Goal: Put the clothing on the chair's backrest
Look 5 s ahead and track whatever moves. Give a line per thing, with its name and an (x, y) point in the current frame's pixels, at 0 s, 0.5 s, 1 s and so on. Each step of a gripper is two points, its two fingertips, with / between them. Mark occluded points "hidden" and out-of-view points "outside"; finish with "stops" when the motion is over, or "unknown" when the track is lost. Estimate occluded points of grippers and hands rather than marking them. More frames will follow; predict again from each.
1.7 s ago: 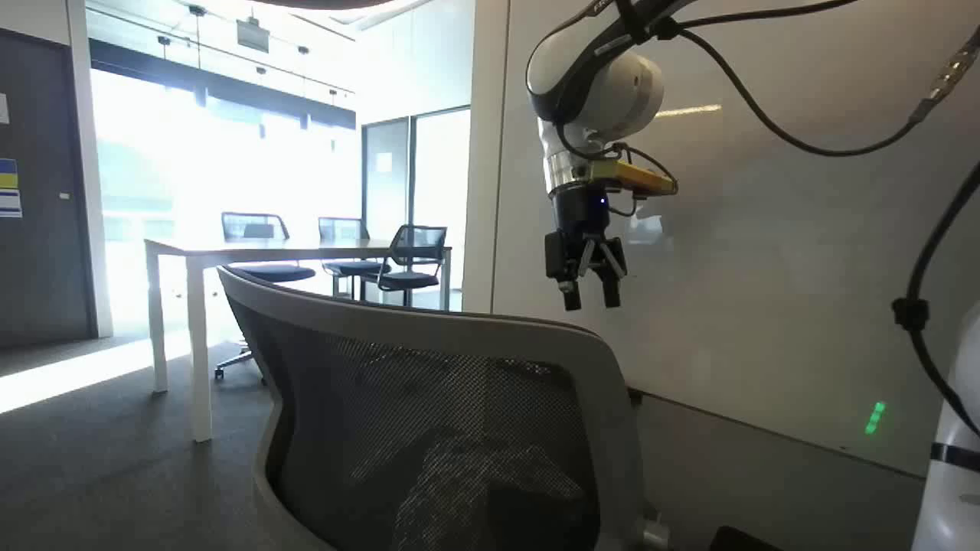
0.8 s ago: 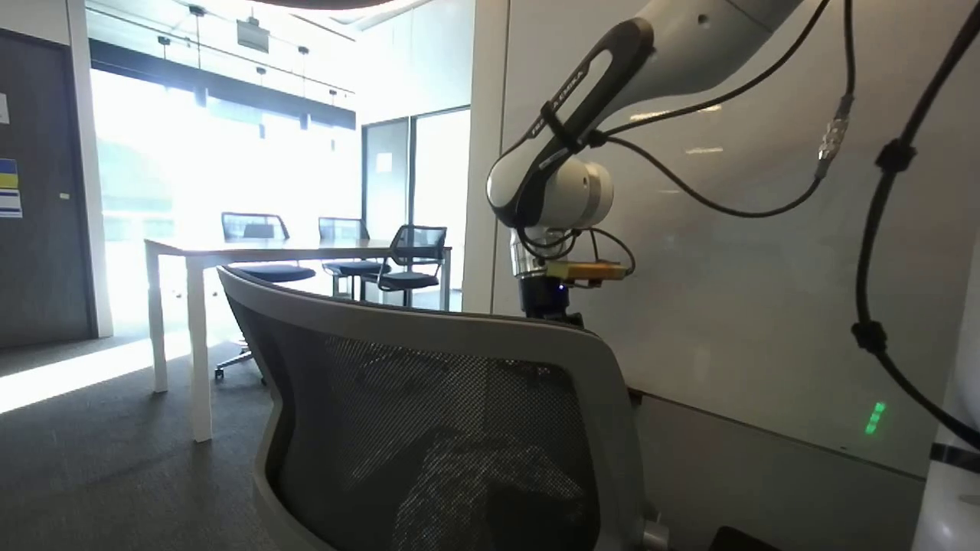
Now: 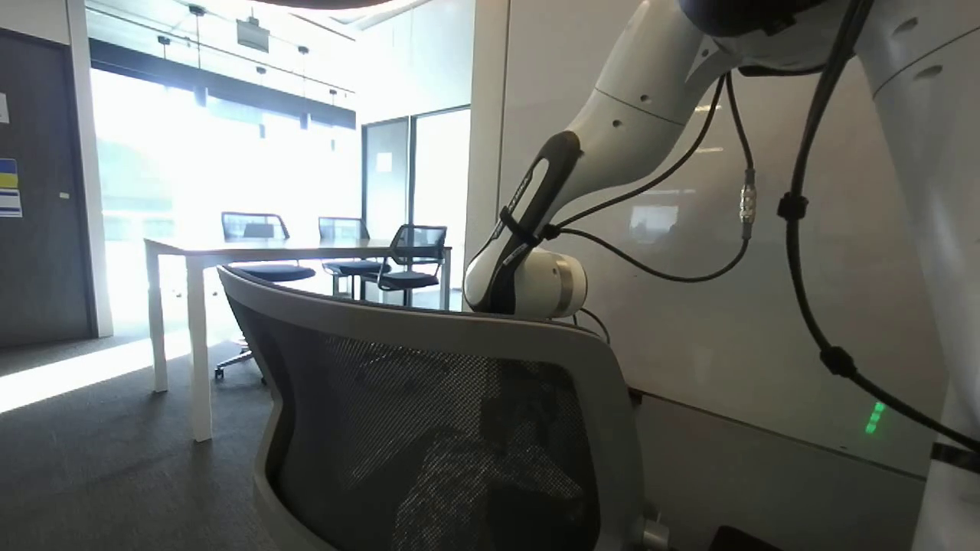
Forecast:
gripper: (542, 450)/(504, 463) (535, 476)/(506, 489) (521, 487)/(512, 491) (515, 468)/(509, 471) (511, 405)/(505, 408) (533, 402)/(517, 408) (531, 442)/(501, 467) (518, 454)/(496, 488) (535, 450)/(519, 484) (538, 457)/(528, 494) (512, 469)/(502, 508)

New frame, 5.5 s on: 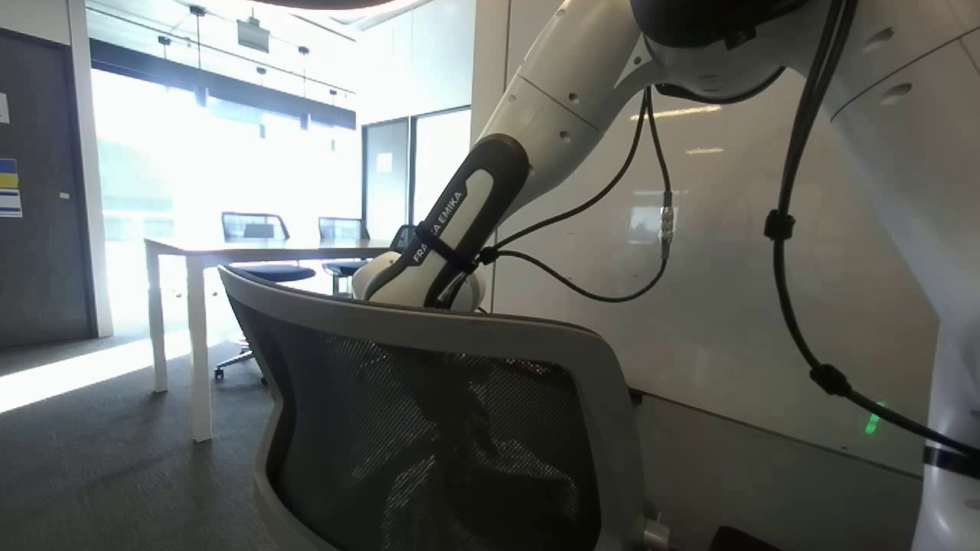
purple checkered cloth: (475, 502) (475, 502) (476, 503) (478, 503) (478, 500) (474, 485) (470, 454) (466, 416) (455, 379) (427, 345) (388, 312)
dark navy garment: (521, 517) (521, 517) (522, 518) (524, 519) (522, 514) (506, 487) (498, 452) (495, 406) (489, 365) (468, 332) (440, 302)
gripper: (492, 454)/(480, 492) (481, 459)/(478, 494) (491, 462)/(498, 494) (504, 473)/(509, 489) (504, 470)/(505, 473) (497, 412)/(496, 415) (498, 347)/(496, 350) (502, 293)/(499, 296) (496, 250)/(493, 252) (469, 203)/(465, 204) (420, 161)/(416, 161)

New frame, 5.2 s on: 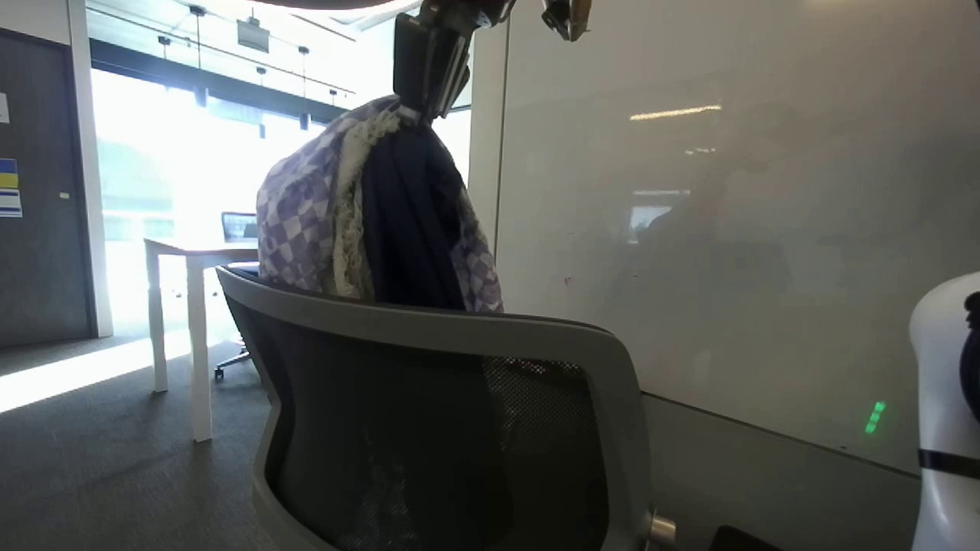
purple checkered cloth: (372, 298) (374, 295) (408, 289) (365, 306) (325, 314) (302, 314) (284, 319) (270, 328) (256, 337) (262, 344) (266, 345)
dark navy garment: (429, 291) (440, 293) (488, 294) (447, 315) (396, 323) (358, 320) (332, 336) (317, 370) (303, 404) (314, 415) (320, 415)
gray mesh office chair: (446, 438) (447, 438) (448, 439) (443, 437) (430, 436) (415, 435) stops
gripper: (408, 153)/(404, 153) (415, 169)/(415, 167) (499, 177)/(506, 172) (397, 241)/(405, 237) (313, 256)/(317, 254) (322, 246)/(325, 243) (234, 232)/(235, 232) (186, 215)/(188, 215) (132, 280)/(140, 278) (38, 321)/(38, 315) (103, 284)/(43, 297)

